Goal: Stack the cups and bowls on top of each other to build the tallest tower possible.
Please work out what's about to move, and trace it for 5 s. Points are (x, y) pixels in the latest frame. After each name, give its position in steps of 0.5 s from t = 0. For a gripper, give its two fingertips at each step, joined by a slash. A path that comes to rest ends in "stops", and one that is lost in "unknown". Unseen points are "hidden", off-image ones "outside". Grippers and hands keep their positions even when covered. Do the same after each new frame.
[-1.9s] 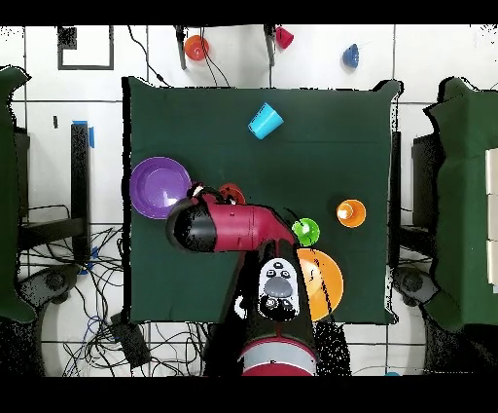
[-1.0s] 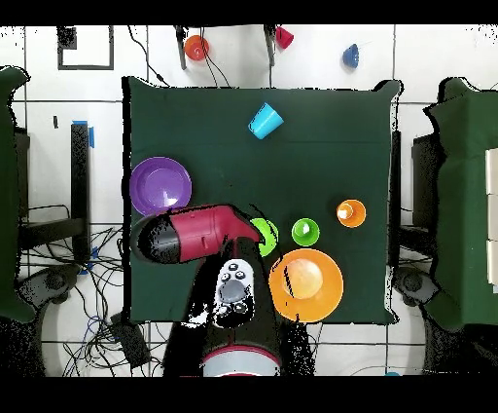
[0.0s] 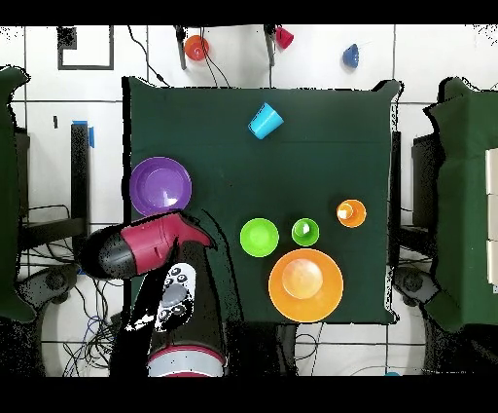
red cup: hidden hidden hidden hidden hidden hidden hidden hidden (163, 193) (164, 185) (165, 182)
gripper: (168, 226)/(168, 226) (153, 223)/(153, 223) (147, 220)/(147, 220) (146, 210)/(146, 210) (142, 193)/(142, 193) (142, 190)/(142, 190) (154, 186)/(154, 186) (159, 190)/(159, 190) (157, 188)/(157, 188) (155, 183)/(159, 183) (149, 182)/(164, 182)

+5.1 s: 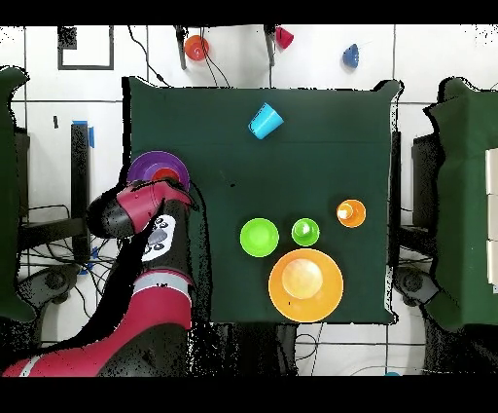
gripper: (149, 182)/(164, 182) (147, 181)/(161, 181) (137, 172)/(153, 173) (132, 165)/(148, 166) (129, 167)/(145, 167) (129, 167)/(145, 167) (128, 166)/(143, 166) (118, 165)/(133, 164) (110, 170)/(125, 169) (118, 175)/(133, 175) (125, 172)/(140, 173)

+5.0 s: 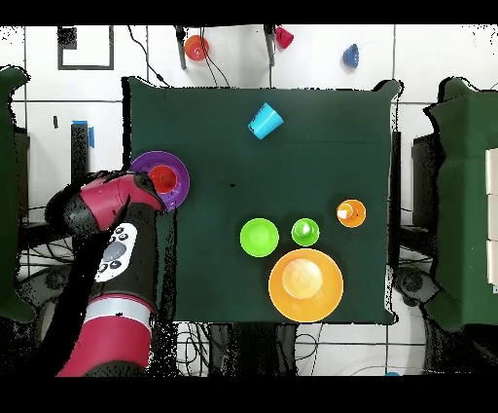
gripper: (126, 171)/(141, 172) (121, 168)/(137, 169) (121, 170)/(136, 171) (128, 170)/(143, 171) (135, 175)/(149, 176) (137, 178)/(152, 179) (139, 180)/(153, 181) (138, 181)/(152, 182) (130, 178)/(144, 179) (121, 172)/(136, 173) (122, 169)/(139, 171)

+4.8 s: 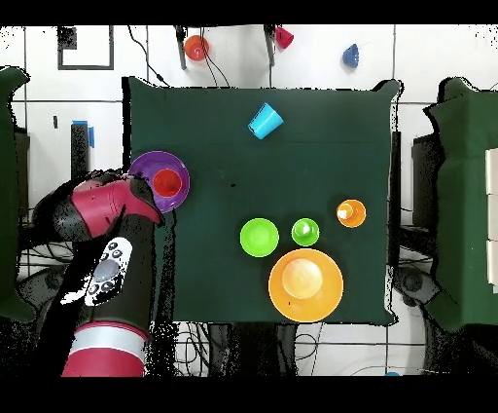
gripper: (121, 171)/(137, 172) (125, 167)/(142, 170) (135, 162)/(152, 166) (144, 161)/(161, 165) (162, 157)/(179, 162) (190, 156)/(206, 163) (195, 161)/(211, 167) (179, 170)/(195, 173) (167, 176)/(184, 179) (177, 170)/(193, 173) (200, 164)/(216, 169)

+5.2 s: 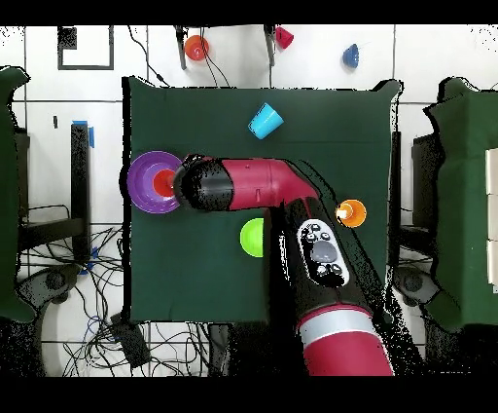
red cup: (167, 183) (167, 183) hidden (167, 183) (173, 176) (171, 177) (165, 179) (161, 179) (156, 178) (149, 177) (147, 174)
purple bowl: (158, 182) (158, 182) (158, 182) (158, 182) (158, 182) (158, 182) (157, 182) (155, 183) (148, 185) (140, 188) (138, 186)
gripper: (204, 163)/(220, 169) (200, 164)/(216, 169) (175, 173)/(191, 176) (176, 176)/(190, 178) (185, 177)/(199, 180) (182, 176)/(197, 179) (176, 175)/(191, 178) (170, 174)/(184, 176) (160, 169)/(175, 171) (154, 171)/(168, 172) (151, 166)/(166, 167)

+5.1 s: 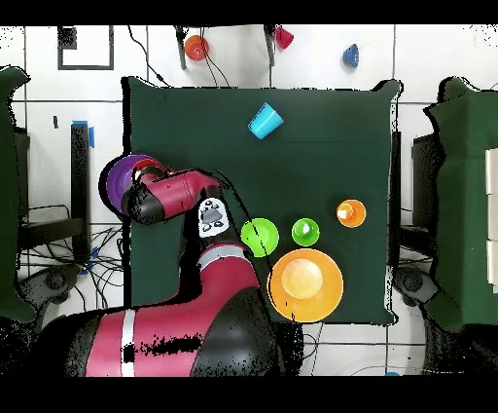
red cup: (147, 174) (150, 171) (152, 169) (150, 157) (148, 149) (151, 145) (176, 138) (214, 129) (229, 120) (234, 112) (236, 108)
purple bowl: (138, 186) (139, 183) (141, 179) (139, 165) (139, 156) (143, 150) (169, 142) (206, 136) (221, 129) (222, 123) (220, 119)
gripper: (151, 166)/(166, 167) (154, 162)/(169, 162) (159, 162)/(173, 162) (163, 156)/(165, 156) (163, 149)/(164, 149) (165, 146)/(165, 146) (194, 141)/(194, 141) (234, 134)/(234, 134) (249, 122)/(249, 122) (248, 116)/(248, 116) (249, 112)/(249, 112)

